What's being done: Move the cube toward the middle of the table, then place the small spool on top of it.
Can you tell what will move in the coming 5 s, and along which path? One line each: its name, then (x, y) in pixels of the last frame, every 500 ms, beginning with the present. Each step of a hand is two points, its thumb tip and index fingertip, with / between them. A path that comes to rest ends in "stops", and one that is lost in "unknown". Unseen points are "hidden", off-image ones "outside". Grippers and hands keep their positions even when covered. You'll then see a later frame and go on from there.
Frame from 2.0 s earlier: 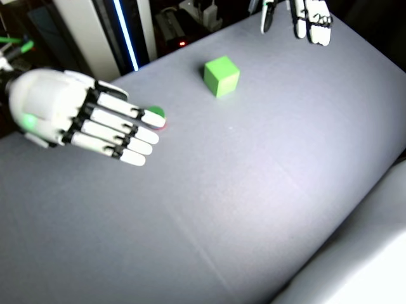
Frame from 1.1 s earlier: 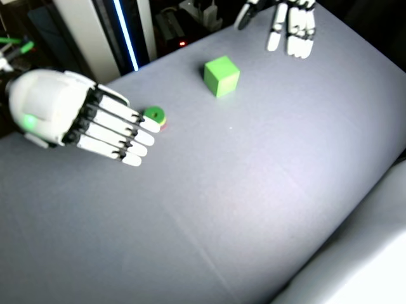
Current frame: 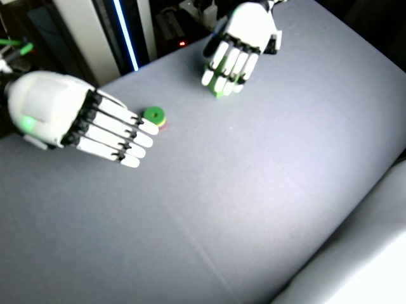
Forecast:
green cube: (221, 76) (232, 80) (260, 102) (254, 109) (248, 115) (242, 122) stops
left robot hand: (127, 111)/(156, 131) (126, 111)/(155, 132) (128, 111)/(157, 132) (127, 114)/(154, 132) (126, 117)/(151, 132) (125, 119)/(148, 132) (131, 114)/(160, 122) (137, 109)/(172, 111) (143, 103)/(185, 100) (146, 109)/(181, 112) (147, 113)/(176, 118)
right robot hand: (207, 55)/(205, 83) (219, 68)/(218, 82) (247, 87)/(251, 103) (239, 93)/(243, 115) (231, 98)/(236, 126) (223, 103)/(229, 137) (235, 77)/(255, 103) (247, 50)/(280, 69) (259, 23)/(306, 35) (263, 21)/(314, 27) (266, 20)/(317, 24)

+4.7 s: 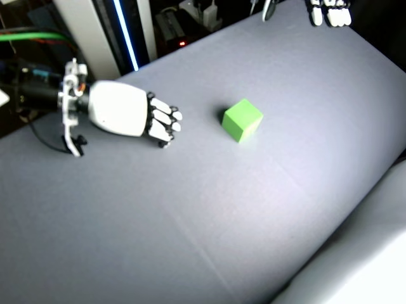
left robot hand: (147, 111)/(180, 117) (148, 113)/(173, 119) (149, 115)/(167, 121) (150, 117)/(166, 123) (156, 119)/(177, 125) (158, 119)/(179, 127) (159, 119)/(195, 126) (159, 116)/(192, 119) (171, 114)/(198, 118) (183, 113)/(205, 116) (197, 111)/(214, 114)

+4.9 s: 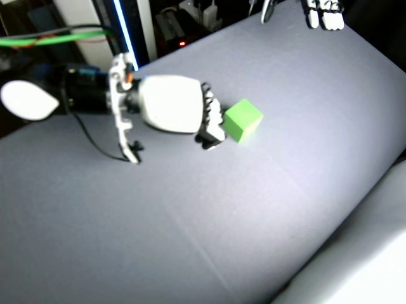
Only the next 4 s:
left robot hand: (193, 111)/(210, 115) (212, 110)/(231, 110) (230, 109)/(253, 105) (233, 114)/(257, 110) (233, 116)/(256, 113) (232, 116)/(263, 110) (228, 112)/(276, 92) (212, 98)/(269, 69) (170, 77)/(218, 66)
right robot hand: (263, 22)/(314, 26) (263, 22)/(314, 27) (263, 22)/(314, 28) (263, 22)/(314, 29) (262, 22)/(314, 29) (262, 22)/(314, 29) (262, 22)/(314, 28) (266, 19)/(320, 21) (277, 13)/(338, 0)

